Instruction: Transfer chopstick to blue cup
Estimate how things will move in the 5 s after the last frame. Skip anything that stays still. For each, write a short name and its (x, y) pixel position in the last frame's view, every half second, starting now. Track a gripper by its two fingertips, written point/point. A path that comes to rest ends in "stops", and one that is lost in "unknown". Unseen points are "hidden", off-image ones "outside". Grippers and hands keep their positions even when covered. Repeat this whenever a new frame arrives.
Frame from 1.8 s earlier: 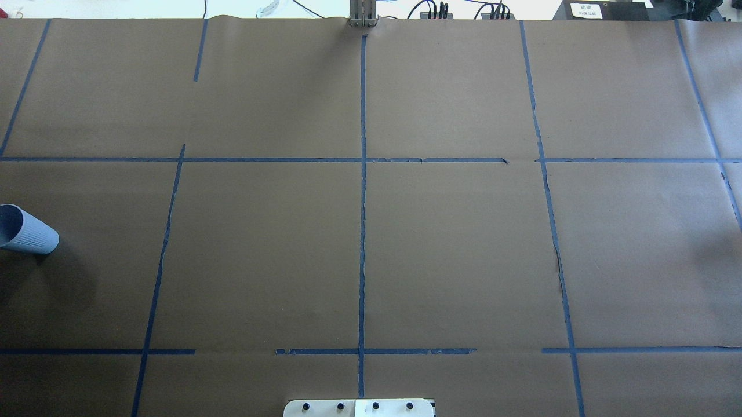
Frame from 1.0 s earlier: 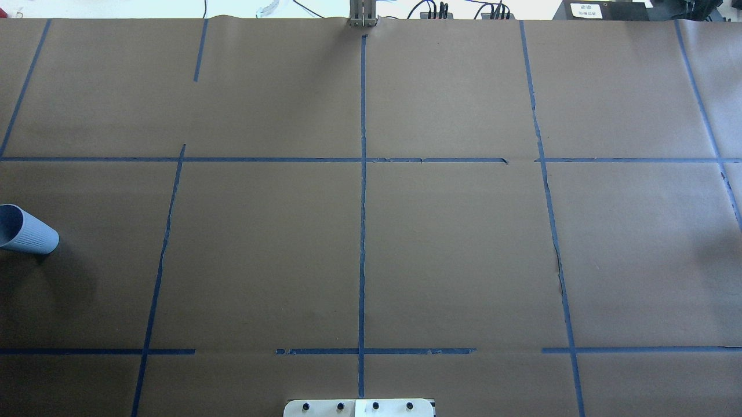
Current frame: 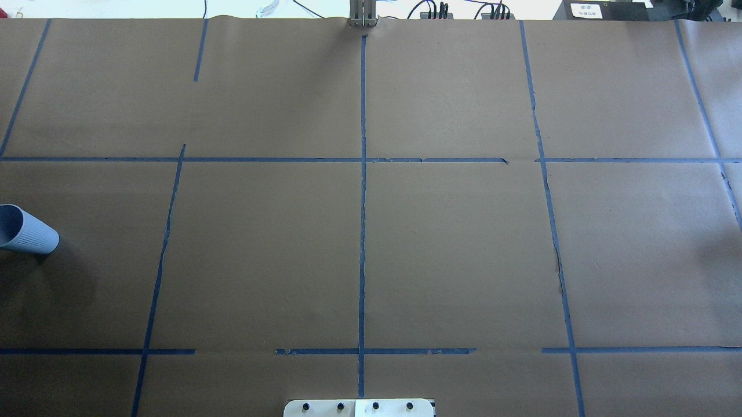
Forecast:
blue cup: (26, 229) (26, 229) (26, 229) (26, 229) (74, 194) (223, 188) (296, 206) (360, 226) stops
robot's left gripper: outside outside outside outside/(1, 228) (50, 193)/(52, 193) (196, 188)/(198, 187) (315, 225)/(317, 224) (344, 233)/(346, 233) (342, 230)/(344, 229) (340, 229)/(343, 228) (325, 233)/(358, 224)

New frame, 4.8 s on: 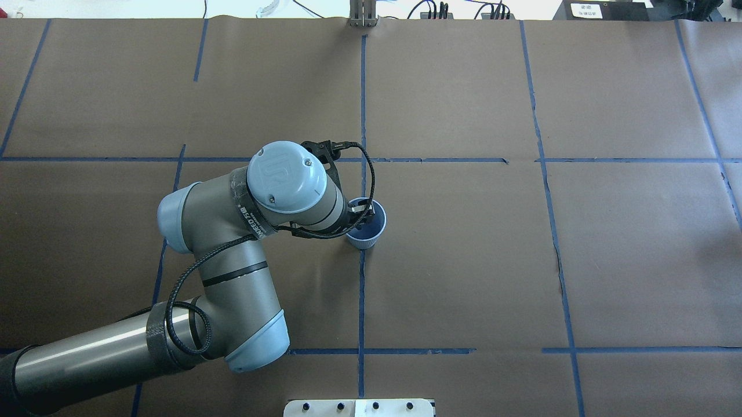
robot's left gripper: (332, 231)/(352, 226) (319, 234)/(356, 224) (314, 234)/(352, 225) (305, 238)/(343, 228) (305, 238)/(344, 228) (306, 237)/(345, 227) (307, 238)/(346, 227) (307, 238)/(347, 228) (306, 238)/(346, 228) (296, 239)/(337, 228) (289, 234)/(331, 223)
robot's right gripper: outside outside outside outside outside outside outside outside outside outside (664, 110)/(668, 113)

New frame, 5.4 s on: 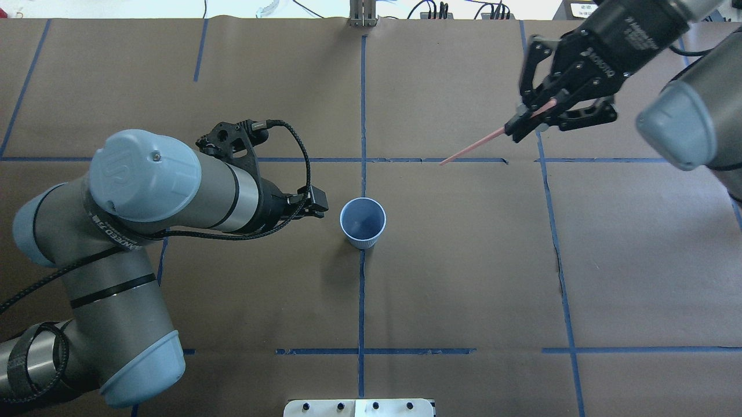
pink chopstick: (497, 133) (403, 162) (385, 188) (381, 200) (385, 206) stops
robot's left gripper: (275, 225)/(317, 213) (252, 230)/(295, 217) (250, 230)/(293, 217) (250, 231)/(293, 218) (238, 224)/(284, 210) (162, 193)/(211, 185) (34, 155)/(84, 159) outside outside outside outside
robot's right gripper: (506, 134)/(511, 138) (401, 160)/(406, 164) (385, 189)/(389, 191) (383, 197)/(389, 199) (405, 159)/(439, 180) (567, 97)/(607, 129) (699, 127)/(741, 141) outside outside outside outside

